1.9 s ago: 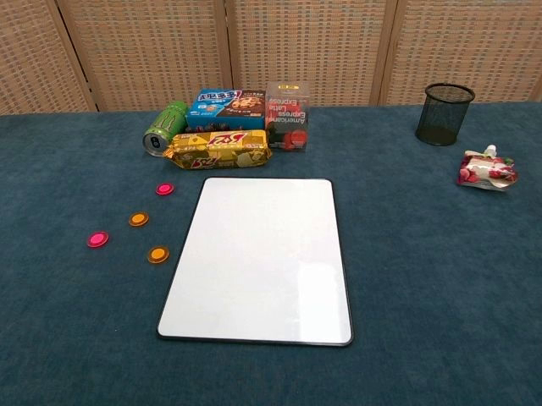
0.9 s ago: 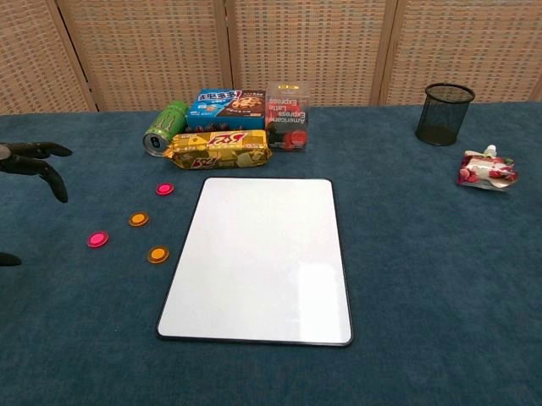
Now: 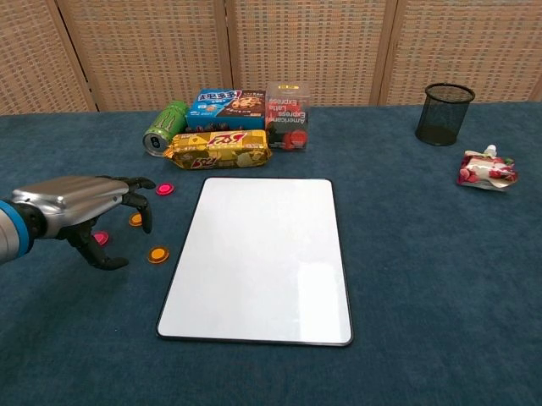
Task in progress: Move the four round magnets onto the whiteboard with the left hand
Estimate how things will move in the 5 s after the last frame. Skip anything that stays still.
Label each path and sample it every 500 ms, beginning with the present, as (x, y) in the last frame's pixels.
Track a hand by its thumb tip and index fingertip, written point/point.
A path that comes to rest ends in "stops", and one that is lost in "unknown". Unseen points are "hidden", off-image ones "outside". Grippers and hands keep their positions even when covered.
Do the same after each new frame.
orange round magnet: (158, 255) (158, 255) (159, 254) (175, 252) (208, 277) stops
pink round magnet: (97, 239) hidden hidden (97, 239) hidden (97, 239) (97, 239) (97, 239) (112, 241) (185, 238) (208, 240)
left hand: (127, 262)/(147, 232) (144, 271)/(163, 241) (151, 268)/(165, 243) (169, 265)/(180, 242) (196, 282)/(218, 239) (115, 244)/(137, 208) (88, 243)/(106, 215) (91, 250)/(104, 228) (108, 253)/(116, 232) (181, 250)/(189, 229) (199, 245)/(219, 205)

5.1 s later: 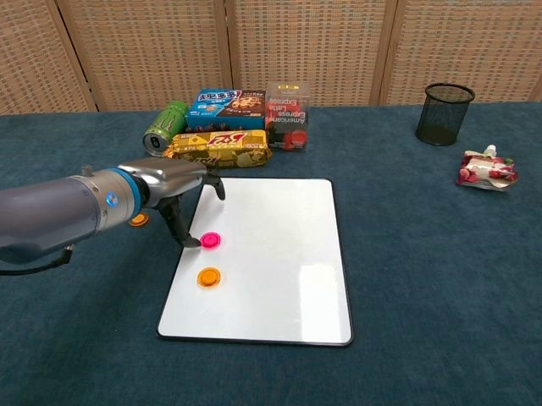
orange round magnet: (138, 219) (138, 219) (138, 219) (137, 220) (145, 220) (195, 232) (250, 260) (253, 272) (252, 276) stops
left hand: (200, 244)/(223, 199) (140, 221)/(156, 195) (135, 224)/(149, 204) (132, 230)/(144, 211) (141, 230)/(150, 212) (191, 242)/(201, 224) (246, 272)/(255, 251) (233, 259)/(242, 238) (194, 202)/(202, 185) (168, 184)/(174, 169) (159, 188)/(162, 174)

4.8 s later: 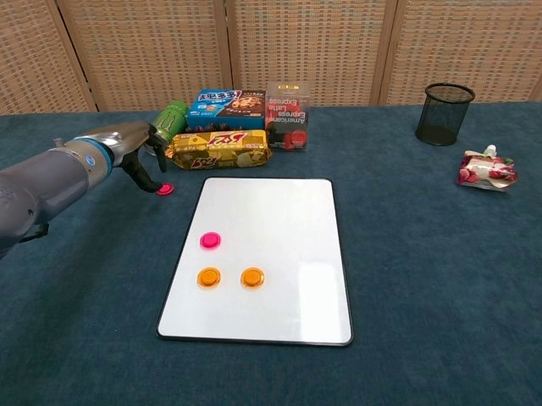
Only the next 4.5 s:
pink round magnet: (164, 189) (164, 189) (164, 189) (166, 189) (169, 183) (205, 186) (225, 210) (243, 231) (245, 235) (246, 239)
left hand: (161, 186)/(164, 172) (156, 192)/(158, 177) (162, 197)/(162, 180) (165, 199)/(164, 183) (167, 192)/(168, 177) (204, 195)/(207, 180) (223, 219)/(227, 203) (239, 239)/(243, 224) (235, 222)/(247, 165) (232, 209)/(250, 118)

